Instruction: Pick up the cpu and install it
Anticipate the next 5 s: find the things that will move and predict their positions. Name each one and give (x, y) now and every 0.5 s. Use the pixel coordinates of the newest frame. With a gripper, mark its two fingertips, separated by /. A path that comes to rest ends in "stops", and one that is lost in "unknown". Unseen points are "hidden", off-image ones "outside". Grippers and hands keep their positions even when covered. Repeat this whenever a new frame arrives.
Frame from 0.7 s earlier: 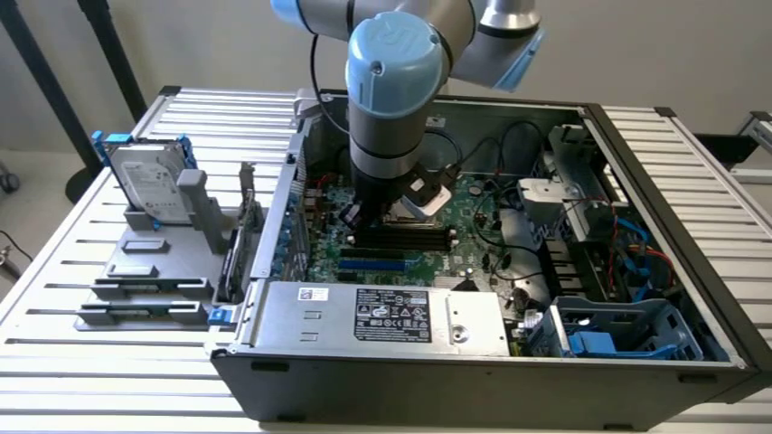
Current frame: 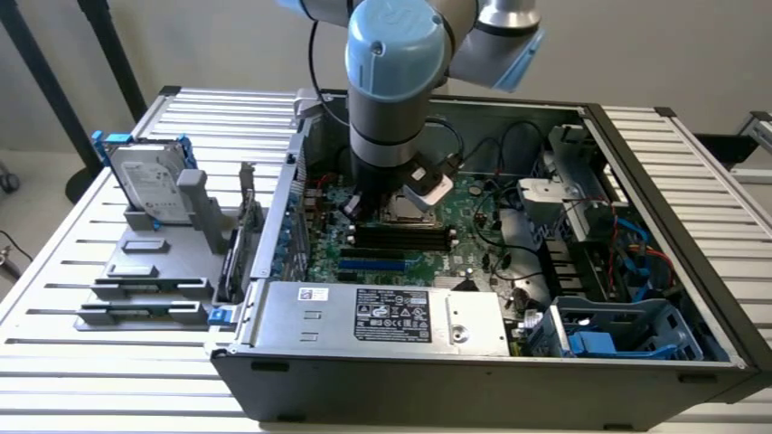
gripper: (378, 213)/(378, 213) (378, 200)/(378, 200) (377, 193)/(377, 192) (375, 188)/(375, 188) (374, 184)/(374, 184) (372, 182)/(372, 181) (369, 182)/(370, 181) (369, 182)/(369, 181) (371, 183)/(371, 183) stops

